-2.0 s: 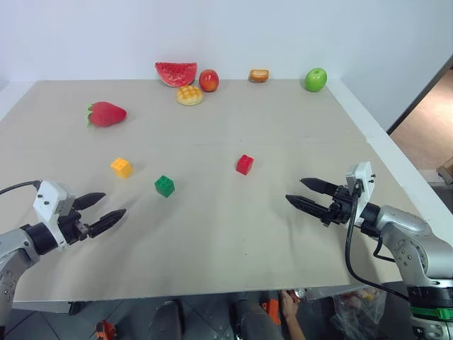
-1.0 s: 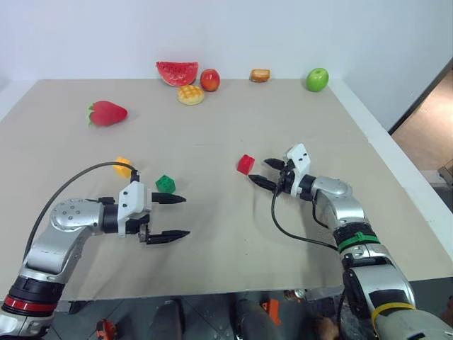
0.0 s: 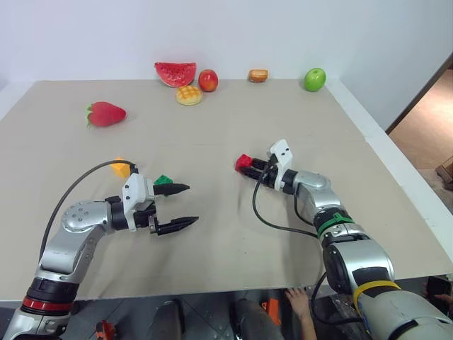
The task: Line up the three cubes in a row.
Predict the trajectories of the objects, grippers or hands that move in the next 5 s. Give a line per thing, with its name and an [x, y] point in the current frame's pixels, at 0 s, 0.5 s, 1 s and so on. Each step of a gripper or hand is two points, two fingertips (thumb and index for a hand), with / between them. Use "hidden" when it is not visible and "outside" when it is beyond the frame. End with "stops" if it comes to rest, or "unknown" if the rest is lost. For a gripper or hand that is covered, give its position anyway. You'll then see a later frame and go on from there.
red cube: [243, 164] [248, 195] [252, 206] stops
green cube: [165, 186] [165, 186] [165, 186] [165, 186] [165, 186] [165, 186] [165, 186] [172, 186] [202, 194] [210, 201] [212, 201]
left gripper: [190, 187]/[199, 217] [177, 177]/[188, 207] [177, 177]/[187, 206] [165, 181]/[177, 207] [146, 186]/[161, 206] [147, 188]/[164, 203] [163, 176]/[182, 191] [176, 177]/[187, 186] [216, 189]/[217, 202] [224, 197]/[223, 210] [225, 196]/[225, 210]
right gripper: [248, 159]/[239, 168] [252, 186]/[244, 201] [256, 196]/[250, 213] [262, 188]/[257, 209] [272, 172]/[269, 200] [258, 159]/[253, 190] [260, 160]/[253, 192] [263, 162]/[255, 194] [270, 163]/[259, 195] [280, 168]/[265, 199] [277, 167]/[262, 197]
human hand: [286, 293]/[290, 288] [323, 313]/[313, 307] [337, 303]/[348, 301] outside outside outside outside outside outside outside outside

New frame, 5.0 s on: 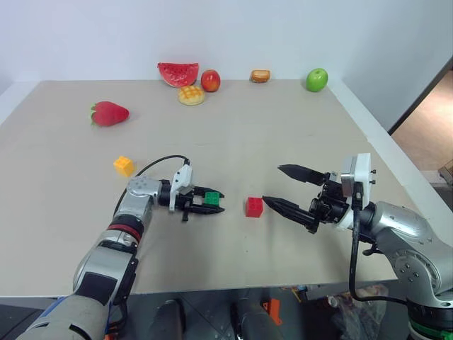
yellow cube: [122, 167] [122, 167] [122, 167] [122, 167] [122, 167] [122, 167] [122, 167] [132, 165] [165, 182] [183, 200] [185, 203]
left gripper: [225, 196]/[225, 210] [226, 194]/[226, 217] [205, 188]/[209, 215] [134, 167]/[154, 183] [117, 183]/[145, 185] [103, 180]/[131, 178] [109, 161]/[137, 164] [127, 160]/[140, 164] [161, 175]/[171, 185] [181, 191]/[187, 206] [184, 193]/[188, 208]
right gripper: [277, 167]/[262, 197] [276, 165]/[261, 195] [273, 162]/[258, 193] [260, 153]/[244, 184] [238, 154]/[222, 184] [238, 157]/[221, 186] [239, 158]/[222, 188] [240, 158]/[223, 188] [257, 166]/[242, 196] [278, 177]/[266, 206] [281, 180]/[269, 208]

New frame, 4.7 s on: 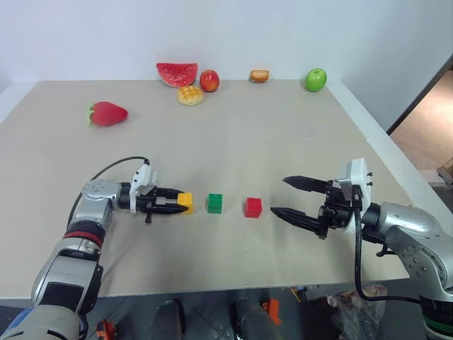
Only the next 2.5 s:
left gripper: [185, 193]/[189, 208] [184, 193]/[188, 209] [184, 193]/[187, 209] [174, 194]/[177, 213] [143, 189]/[148, 208] [97, 161]/[117, 167]
right gripper: [282, 180]/[270, 208] [281, 179]/[269, 208] [279, 179]/[267, 208] [279, 177]/[267, 206] [281, 170]/[267, 197] [291, 154]/[268, 170]

